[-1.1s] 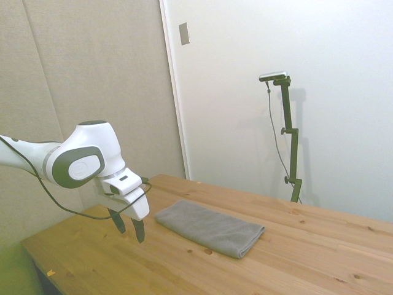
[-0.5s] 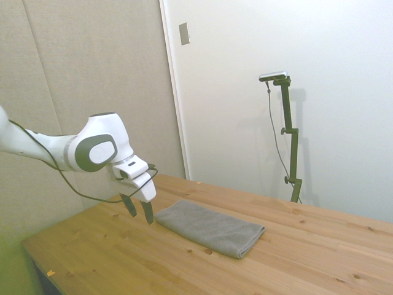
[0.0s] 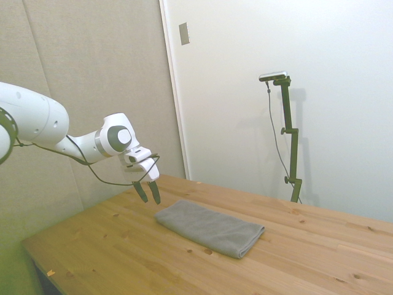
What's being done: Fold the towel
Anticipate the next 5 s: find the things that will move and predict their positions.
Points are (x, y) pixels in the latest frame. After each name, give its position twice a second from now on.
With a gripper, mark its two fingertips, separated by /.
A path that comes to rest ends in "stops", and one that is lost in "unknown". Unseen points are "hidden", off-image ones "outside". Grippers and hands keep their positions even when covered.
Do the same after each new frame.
gray towel: (210, 227) (210, 227) (210, 227) (210, 227) (210, 227) (210, 227) (210, 227) (210, 226) (210, 223) (214, 220) (227, 226)
gripper: (158, 202)/(147, 200) (163, 198)/(155, 202) (164, 200)/(158, 206) (170, 200)/(165, 209) (176, 204)/(171, 213) (179, 206)/(174, 214) (177, 206)/(174, 210) (176, 207)/(175, 207) (182, 194)/(182, 194) (201, 184)/(201, 184) (226, 207)/(226, 207)

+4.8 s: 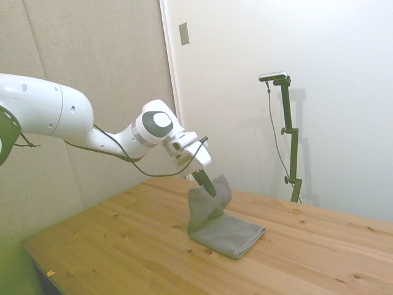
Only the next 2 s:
gray towel: (220, 222) (236, 232) (239, 234) stops
gripper: (215, 196)/(215, 196) (242, 216)/(242, 216) (249, 219)/(249, 219) (253, 220)/(248, 218) (206, 207)/(194, 201)

